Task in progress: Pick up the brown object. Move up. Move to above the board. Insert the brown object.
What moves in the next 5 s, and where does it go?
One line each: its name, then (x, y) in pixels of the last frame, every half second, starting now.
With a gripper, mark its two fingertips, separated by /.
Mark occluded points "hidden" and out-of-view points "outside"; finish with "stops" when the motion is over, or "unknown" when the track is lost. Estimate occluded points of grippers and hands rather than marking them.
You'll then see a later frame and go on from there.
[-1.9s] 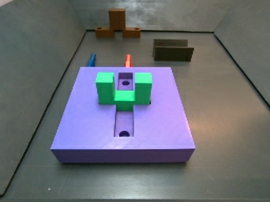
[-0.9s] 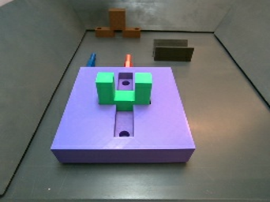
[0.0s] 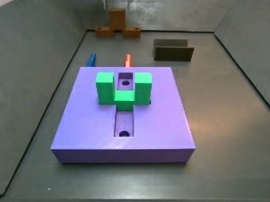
gripper: (128, 8)/(106, 7) (127, 14)/(106, 13) (127, 19)/(106, 18) (121, 19)/(111, 19) (123, 20)/(113, 19) (121, 20)/(111, 19) (120, 13)/(111, 12) outside outside outside outside

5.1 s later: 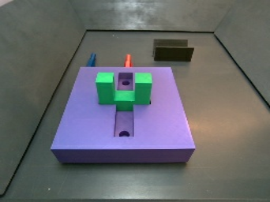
brown T-shaped block: hidden hidden hidden (126, 1) (124, 7) (121, 18) (116, 32) (109, 41) (126, 67) (124, 75) (124, 81)
gripper: outside outside outside outside outside outside (114, 7)/outside (111, 14)/(114, 6) (127, 46)/(128, 36) (125, 56)/(128, 45) (126, 64)/(128, 53)

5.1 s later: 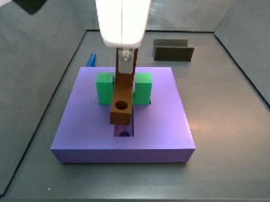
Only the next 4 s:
brown T-shaped block: (124, 83) (128, 85) (126, 89) (124, 95) (126, 97) (128, 98) (127, 98) stops
gripper: (126, 65)/(128, 54) (130, 67)/(131, 56) (127, 73)/(129, 62) (125, 80)/(126, 69) (129, 82)/(129, 70) (131, 83)/(131, 71) (129, 82)/(129, 71) (130, 84)/(130, 73) (128, 83)/(128, 72)

